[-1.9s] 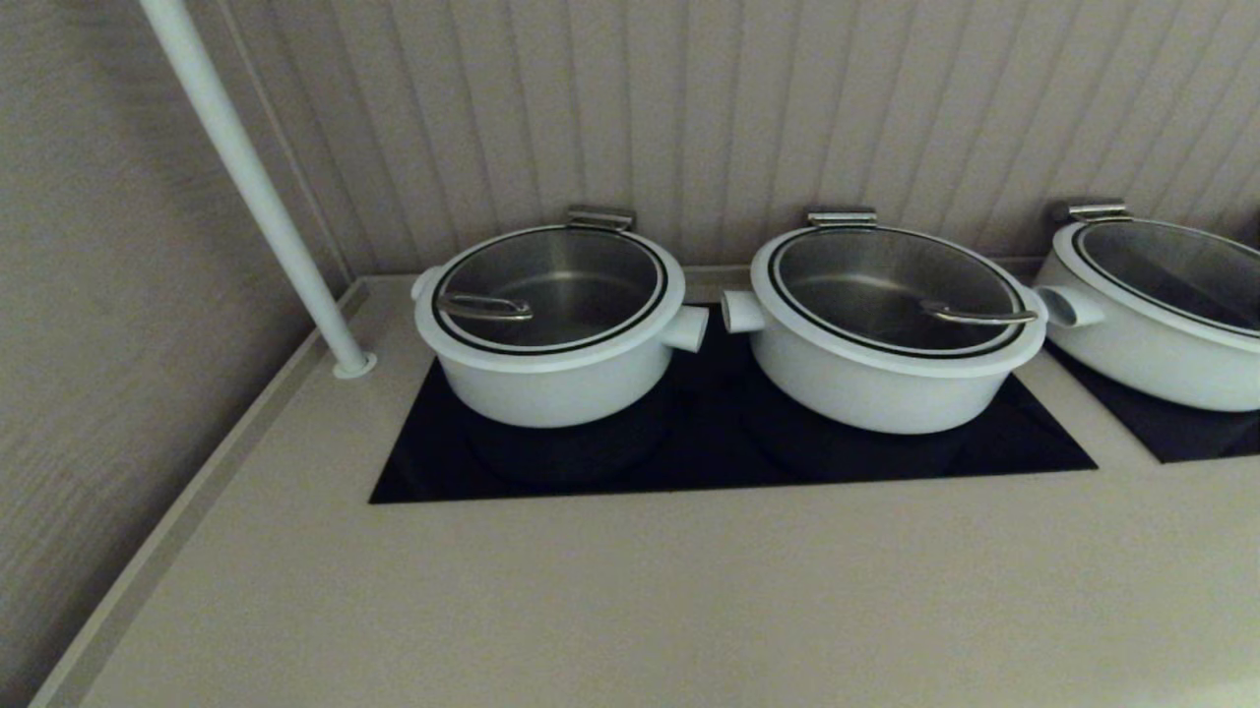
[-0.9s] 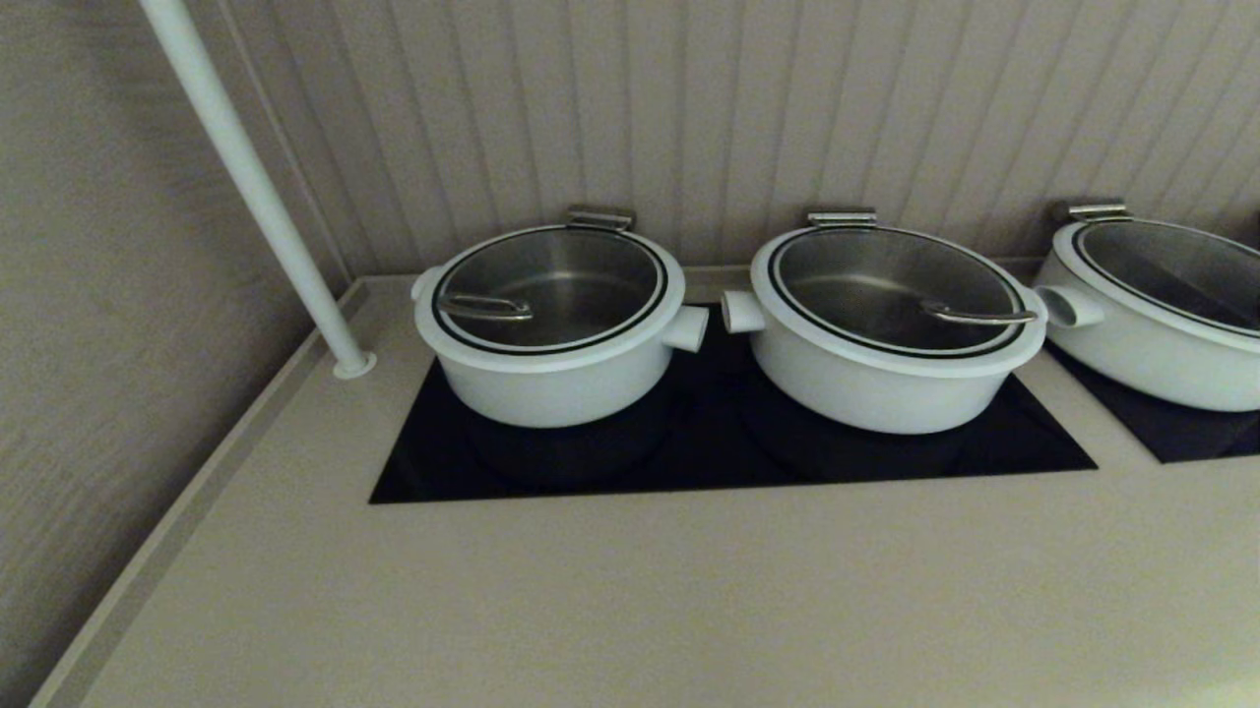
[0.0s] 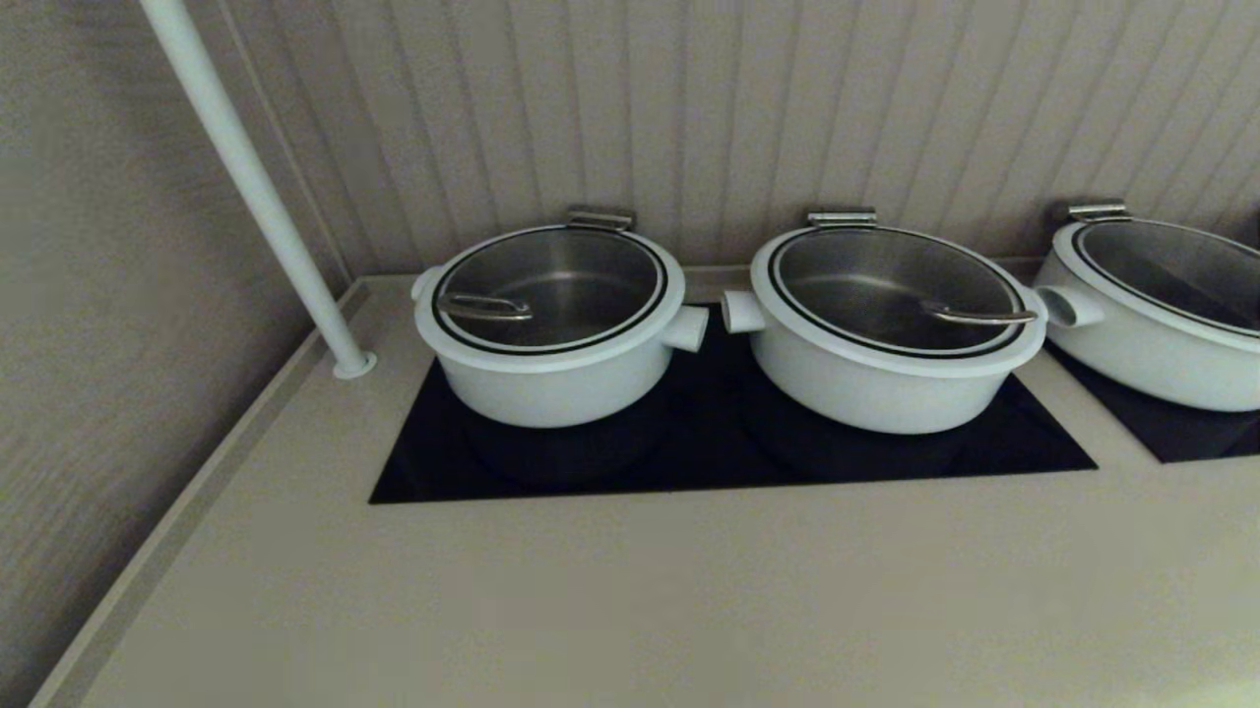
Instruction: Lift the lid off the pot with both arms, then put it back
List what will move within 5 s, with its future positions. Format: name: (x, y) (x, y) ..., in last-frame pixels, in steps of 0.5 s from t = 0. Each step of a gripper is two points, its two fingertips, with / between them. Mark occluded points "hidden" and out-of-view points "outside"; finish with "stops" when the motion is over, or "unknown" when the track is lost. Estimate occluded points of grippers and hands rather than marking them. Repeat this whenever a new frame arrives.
robot's left gripper: outside outside outside outside (79, 531)/(84, 535) (203, 489)/(206, 493) (304, 488)/(307, 492) (333, 460)/(336, 463) (362, 457)/(365, 460) (383, 397)/(385, 398) (433, 374)/(436, 376)

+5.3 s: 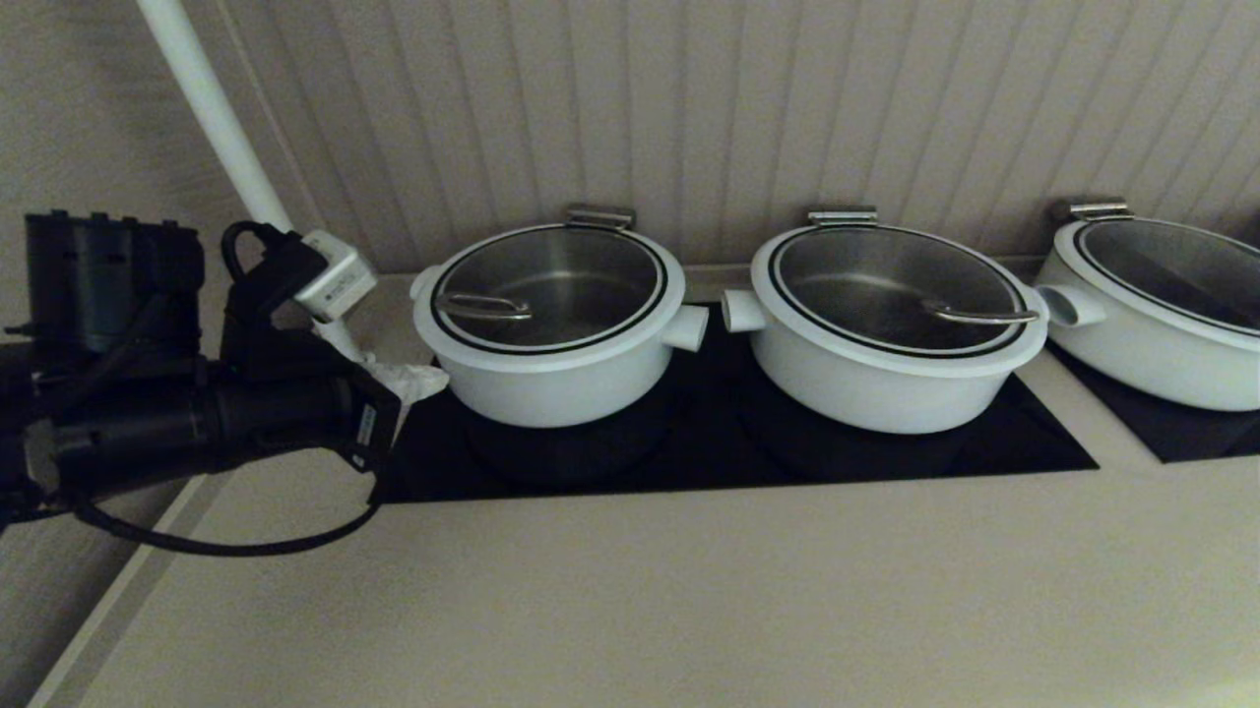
robot's left gripper: (447, 374)/(449, 375) (464, 360)/(467, 362) (497, 364)/(500, 365) (500, 370)/(502, 371) (499, 357)/(502, 358) (499, 344)/(502, 345) (492, 350)/(495, 351) (493, 340)/(496, 341) stops

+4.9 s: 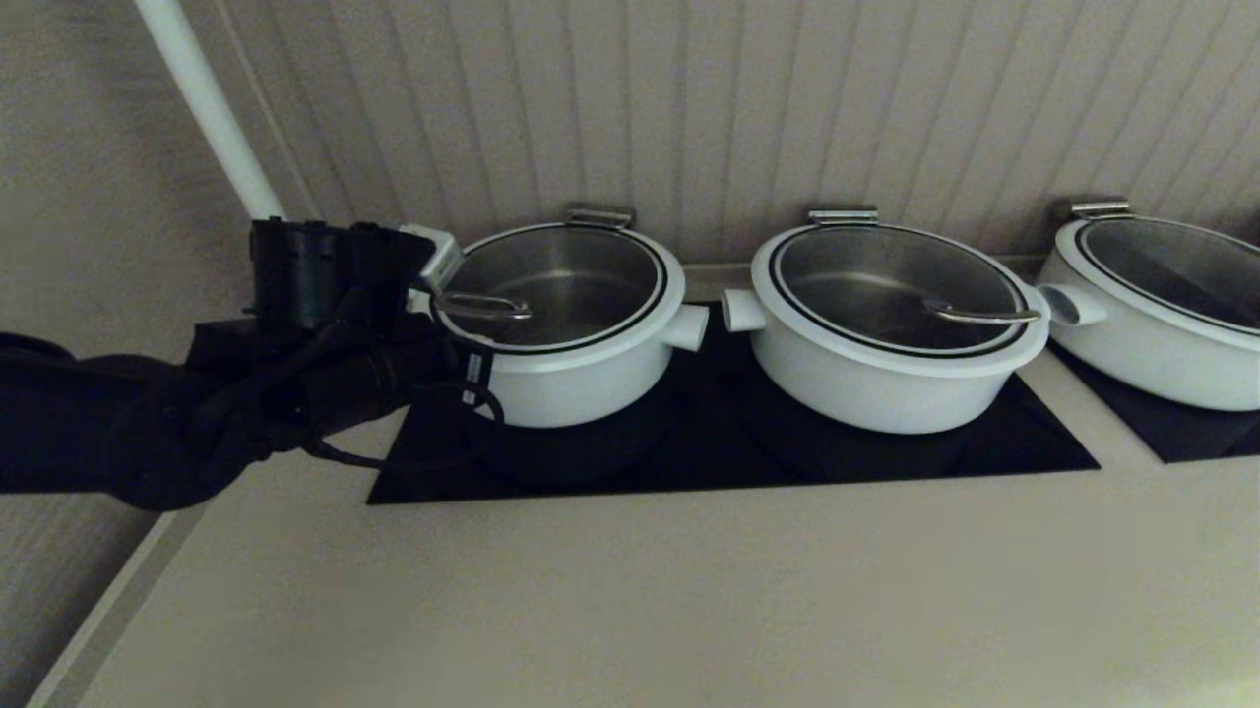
robot's left gripper: (490, 341)/(493, 342) (491, 320)/(494, 321) (492, 308)/(495, 309) (493, 293)/(496, 294) (488, 274)/(491, 275) (485, 272)/(488, 272) (486, 266)/(489, 266) (488, 265)/(490, 266) (494, 259)/(497, 260) stops
robot's right gripper: outside outside outside outside outside outside outside outside (1086, 496)/(1088, 492) (925, 418)/(926, 415) (799, 393)/(801, 390)

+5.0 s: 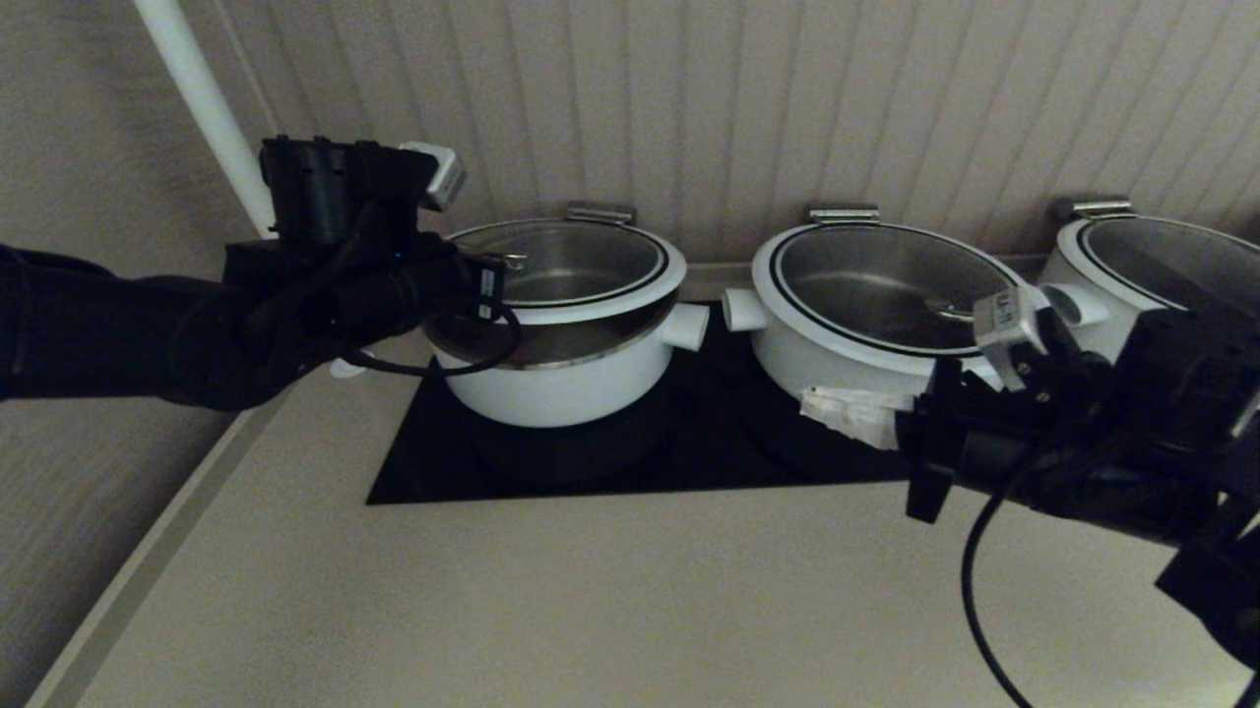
robot's right gripper: (799, 393)/(801, 390) (708, 373)/(709, 370) (679, 345)/(680, 342) (647, 341)/(649, 338) (628, 335)/(630, 332) (622, 325)/(624, 323) (623, 310)/(625, 308) (627, 287)/(629, 285) (624, 286)/(626, 283) (600, 301)/(602, 299) (584, 304)/(586, 302)

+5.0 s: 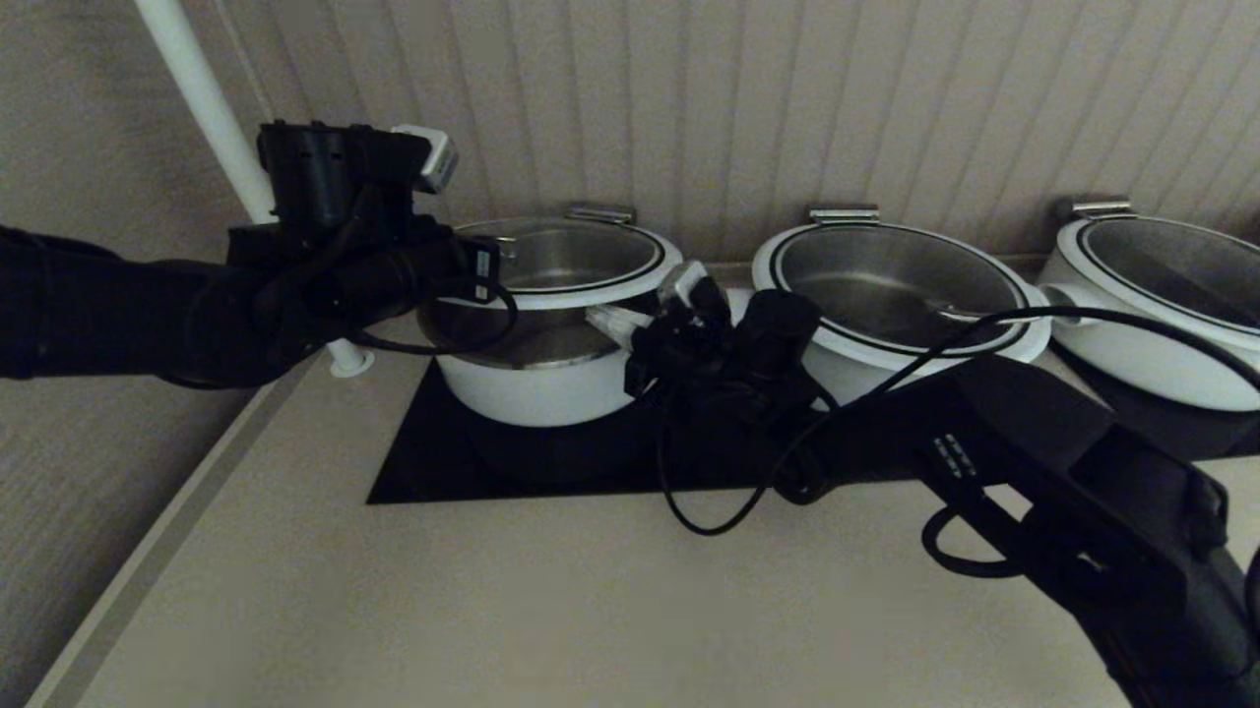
robot's left gripper: (485, 242)/(487, 242) (482, 238)/(485, 238) (476, 243)/(479, 243) (471, 260)/(474, 261) (465, 274)/(468, 275) (459, 263)/(461, 264) (438, 256)/(441, 257) (412, 270)/(415, 271) (397, 273)/(400, 274) (383, 278)/(387, 279) (366, 307)/(369, 308)
robot's right gripper: (584, 304)/(586, 302) (590, 294)/(592, 292) (601, 285)/(603, 283) (603, 280)/(605, 278) (603, 277)/(605, 275) (603, 276)/(605, 274) stops

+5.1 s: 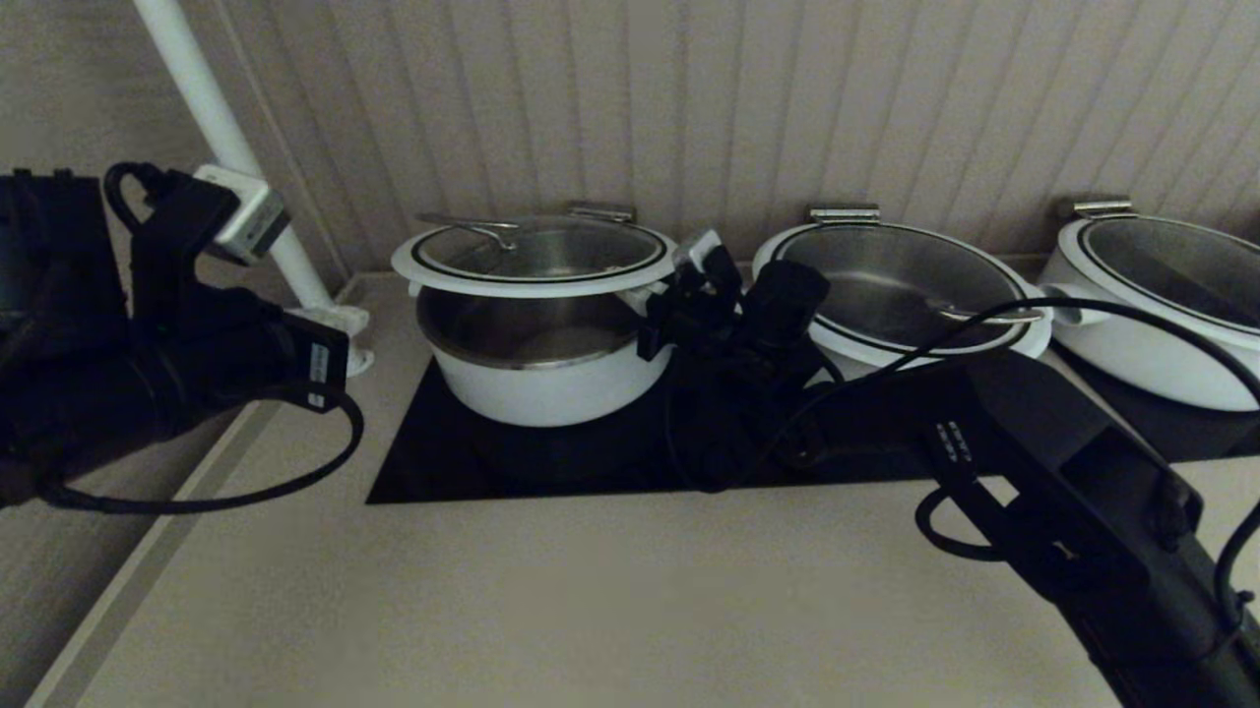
robot's left gripper: (363, 313)/(366, 314) (369, 356)/(372, 357) (425, 331)/(428, 332) (443, 353)/(446, 354) (454, 336)/(458, 337) (462, 318)/(466, 319) (462, 304)/(465, 305) (467, 291)/(470, 291) stops
robot's right gripper: (604, 266)/(606, 264) (603, 265)/(605, 263) (603, 264)/(605, 262) (603, 258)/(605, 256) (603, 255)/(605, 254) (599, 256)/(602, 254) (587, 262)/(589, 260) (586, 264)/(588, 261) (579, 266)/(582, 264) stops

